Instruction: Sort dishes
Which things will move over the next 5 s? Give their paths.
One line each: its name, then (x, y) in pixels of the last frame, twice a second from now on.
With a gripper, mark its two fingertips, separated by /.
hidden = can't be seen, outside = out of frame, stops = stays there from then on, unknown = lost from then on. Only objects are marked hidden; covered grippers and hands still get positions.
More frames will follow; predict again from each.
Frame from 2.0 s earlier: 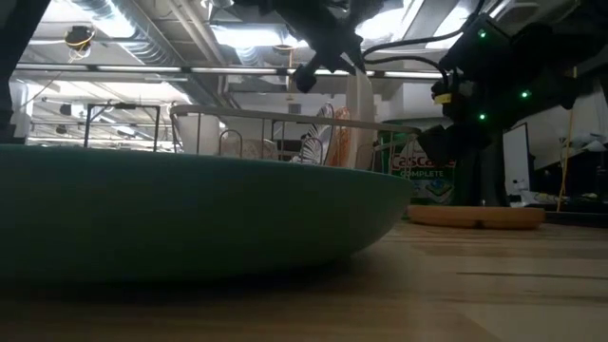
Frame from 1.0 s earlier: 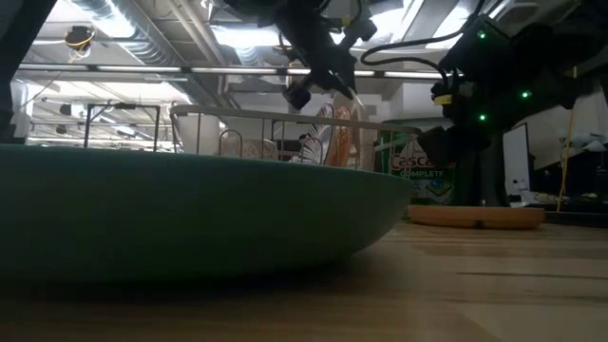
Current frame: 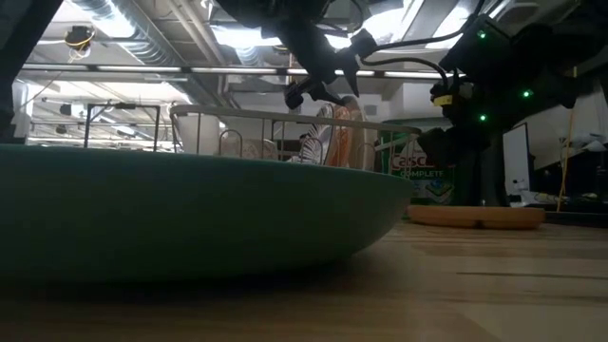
large green plate: (181, 215) (181, 215) (181, 215) (181, 215) (181, 215) (181, 215) (181, 215) (181, 215) (177, 219) (182, 188) (256, 115)
robot's left gripper: (346, 103)/(358, 95) (354, 104)/(367, 94) (356, 106)/(368, 97) (340, 90)/(351, 83) (330, 76)/(339, 70) (277, 45)/(275, 27) outside outside outside outside outside
robot's right gripper: (429, 161)/(441, 155) (428, 163)/(439, 158) (428, 164)/(439, 159) (426, 168)/(437, 162) (424, 164)/(435, 160) (412, 155)/(419, 156) (450, 134)/(443, 150) (493, 50)/(478, 82) outside/(497, 41) (520, 6)/(497, 47) outside/(480, 10)

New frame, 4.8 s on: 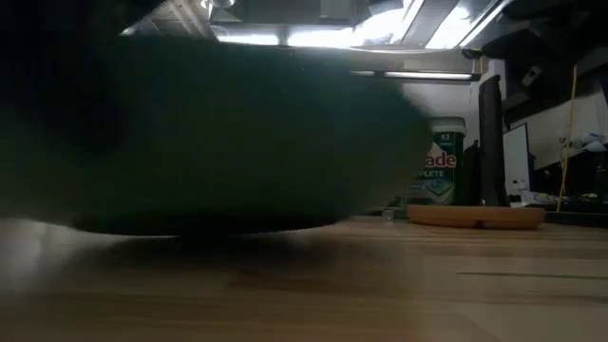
large green plate: (199, 135) (342, 85) (415, 76) (488, 66) (420, 58) (371, 76) (379, 82) (374, 109) (374, 115) stops
robot's left gripper: (57, 159)/(53, 159) outside outside outside outside (393, 7)/(393, 7) (393, 17)/(393, 17) (389, 44)/(389, 44) (381, 58)/(381, 58) (383, 50)/(383, 50) (384, 55)/(385, 55)
robot's right gripper: (509, 6)/(489, 44) outside outside outside outside outside outside outside (499, 0)/(495, 4) (499, 2)/(495, 6) (500, 7)/(495, 9)

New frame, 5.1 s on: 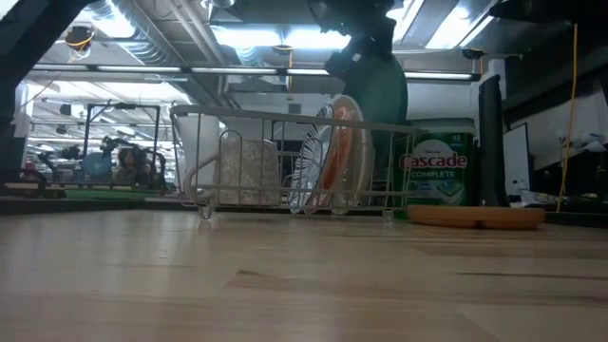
large green plate: (374, 117) (376, 117) (374, 137) (374, 143) (377, 144) stops
robot's left gripper: (387, 59)/(388, 58) (392, 51)/(392, 51) (383, 79)/(384, 79) (372, 92)/(379, 87) (374, 85)/(386, 78) (383, 49)/(395, 44) (448, 53)/(456, 53) (448, 162)/(454, 169) (463, 186)/(467, 196) (454, 200)/(459, 208) (456, 214)/(461, 223)
robot's right gripper: (500, 7)/(495, 9) (500, 10)/(495, 12) (500, 14)/(496, 16) (500, 14)/(496, 16) (500, 13)/(496, 17) (500, 11)/(496, 18) (520, 23)/(507, 36) (518, 31)/(508, 47) (511, 46)/(502, 58) (509, 64)/(500, 73) (508, 65)/(499, 75)

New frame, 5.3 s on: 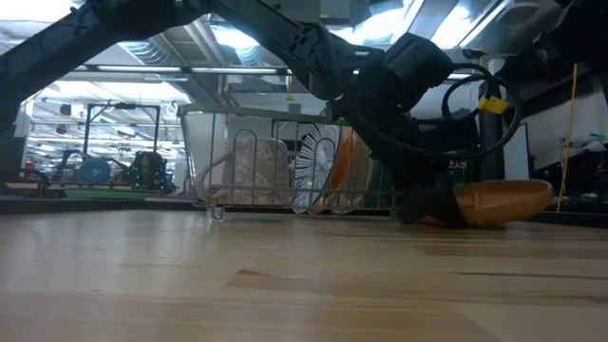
orange divided plate: (485, 203) (481, 182) (503, 161) (448, 109) (392, 56) (339, 23) (306, 25) (298, 43) (295, 92) (294, 112) (298, 117)
robot's left gripper: (456, 217)/(458, 224) (472, 218)/(472, 218) (541, 161)/(542, 161) outside outside outside (351, 16)/(351, 16) (309, 11)/(309, 11) (311, 48)/(311, 48) (307, 61)/(307, 61) (316, 65)/(316, 65)
robot's right gripper: (508, 65)/(499, 75) (508, 65)/(499, 75) outside/(494, 13) outside outside outside outside stops

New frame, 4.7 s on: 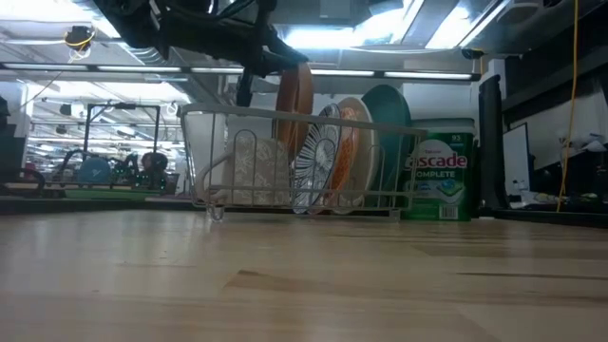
orange divided plate: (295, 112) (300, 121) (297, 135) (292, 147) (287, 154) (283, 159) (281, 163) stops
robot's left gripper: (307, 61)/(307, 61) (315, 69)/(315, 69) (311, 90)/(311, 90) (305, 105)/(309, 99) (304, 108)/(312, 94) (295, 131)/(304, 119) (281, 128)/(291, 120) (270, 113)/(278, 106) (237, 23)/(240, 17) (187, 35)/(186, 25) (150, 46)/(148, 35)
robot's right gripper: outside outside outside outside outside outside outside outside outside (506, 24)/(499, 40) (513, 30)/(507, 45)

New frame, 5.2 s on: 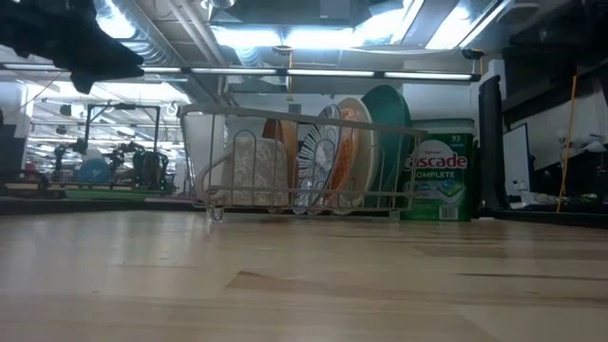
robot's left gripper: (146, 72)/(145, 62) (145, 77)/(146, 68) (139, 92)/(141, 84) (127, 113)/(131, 105) (124, 118)/(127, 110) stops
robot's right gripper: (514, 37)/(508, 50) (527, 20)/(511, 38) (514, 6)/(498, 23) (495, 56)/(483, 70) (493, 73)/(482, 86) stops

